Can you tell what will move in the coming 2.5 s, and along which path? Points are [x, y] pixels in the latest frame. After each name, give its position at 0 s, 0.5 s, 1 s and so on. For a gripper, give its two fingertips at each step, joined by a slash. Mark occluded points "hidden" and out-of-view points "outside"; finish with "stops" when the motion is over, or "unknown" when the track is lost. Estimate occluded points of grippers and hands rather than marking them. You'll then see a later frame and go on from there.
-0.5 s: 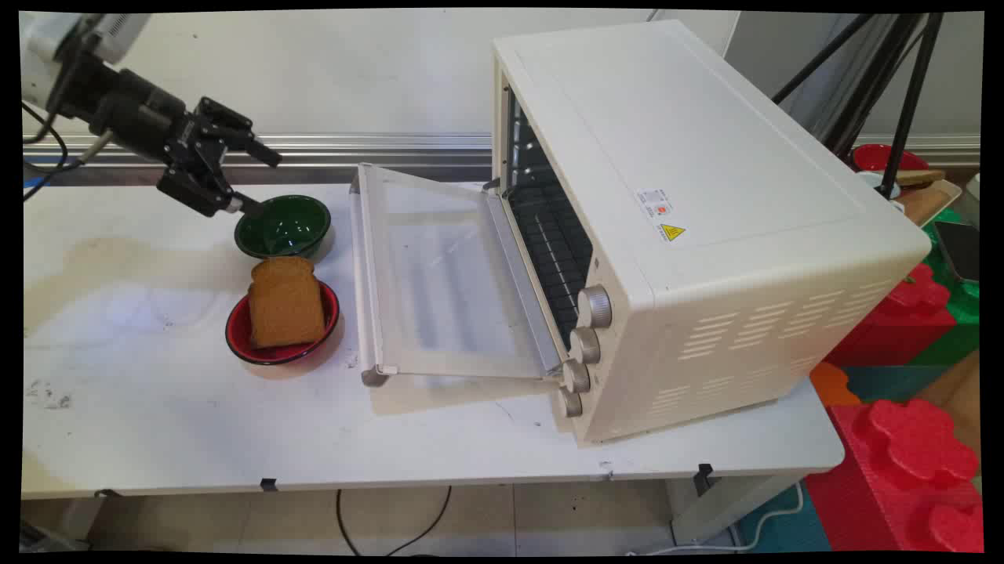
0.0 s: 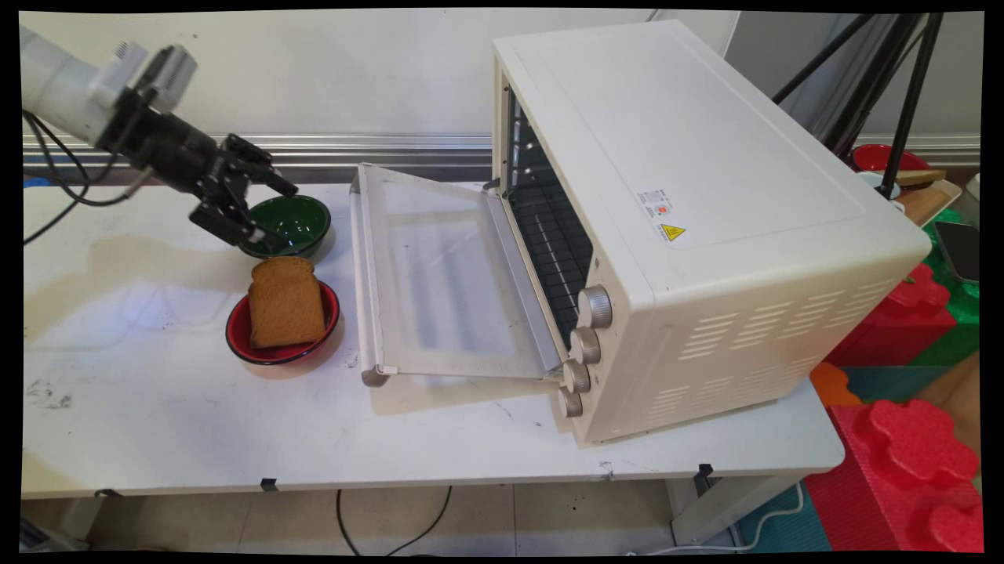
glass oven door: [442, 276] [442, 276] [444, 276] [450, 277] [460, 270] [469, 260]
black robot gripper: [296, 191]/[281, 244] [326, 217]/[316, 267] [350, 235]/[345, 282] [366, 246]/[364, 275] [376, 247]/[375, 256] [386, 232]/[384, 241]

